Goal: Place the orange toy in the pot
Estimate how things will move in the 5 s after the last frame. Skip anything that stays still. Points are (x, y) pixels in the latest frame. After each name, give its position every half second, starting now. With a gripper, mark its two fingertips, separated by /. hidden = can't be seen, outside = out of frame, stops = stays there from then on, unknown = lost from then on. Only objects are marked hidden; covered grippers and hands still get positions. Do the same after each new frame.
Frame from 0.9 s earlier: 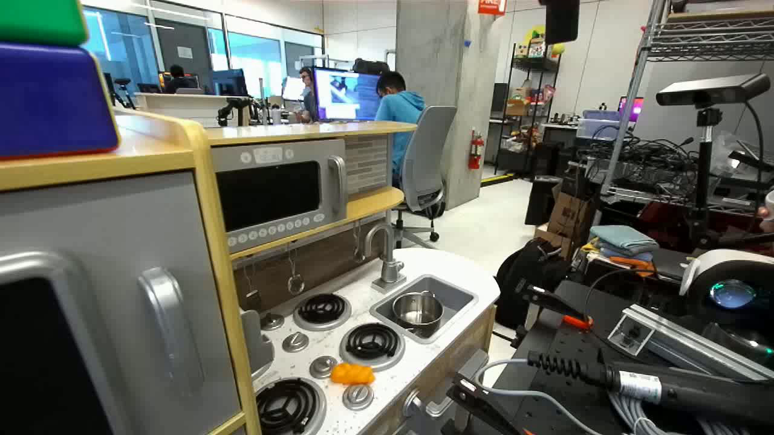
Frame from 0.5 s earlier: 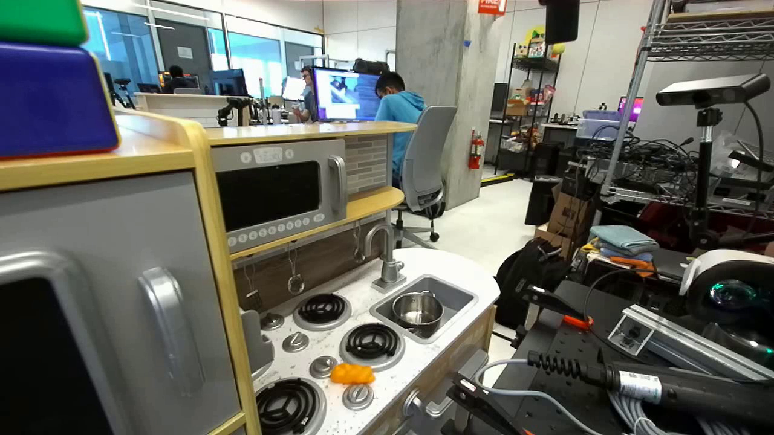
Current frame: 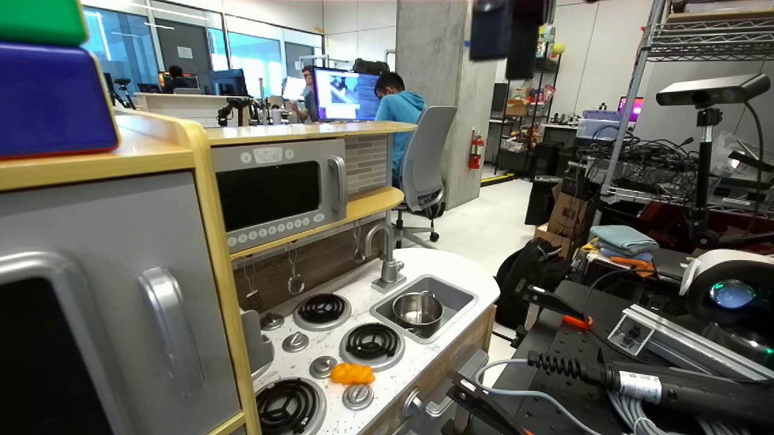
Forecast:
gripper: (518, 79)/(489, 64) (429, 182)/(376, 186) (413, 190)/(364, 198) (436, 208)/(413, 225) (475, 237)/(484, 258) (427, 235)/(426, 258) (332, 283)/(317, 312) (329, 309)/(316, 339) (372, 310)/(365, 342) (382, 334)/(373, 369) (377, 346)/(365, 381)

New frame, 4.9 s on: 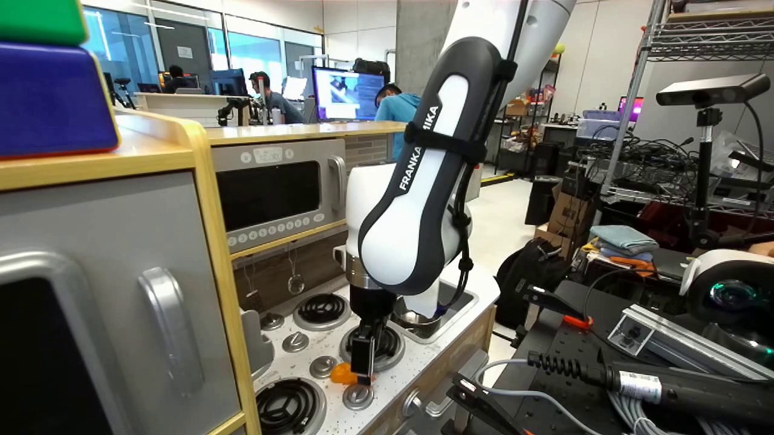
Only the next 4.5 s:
orange toy: (352, 375) (352, 375) (352, 375) (352, 371) (363, 336) (399, 314) (408, 313) (410, 308) stops
gripper: (377, 346)/(366, 381) (367, 346)/(353, 382) (353, 363)/(337, 401) (343, 368)/(334, 385) (351, 334)/(341, 346) (399, 311)/(388, 318) (408, 311)/(395, 314) (413, 309)/(399, 308) (416, 307)/(402, 305) (425, 310)/(411, 309)

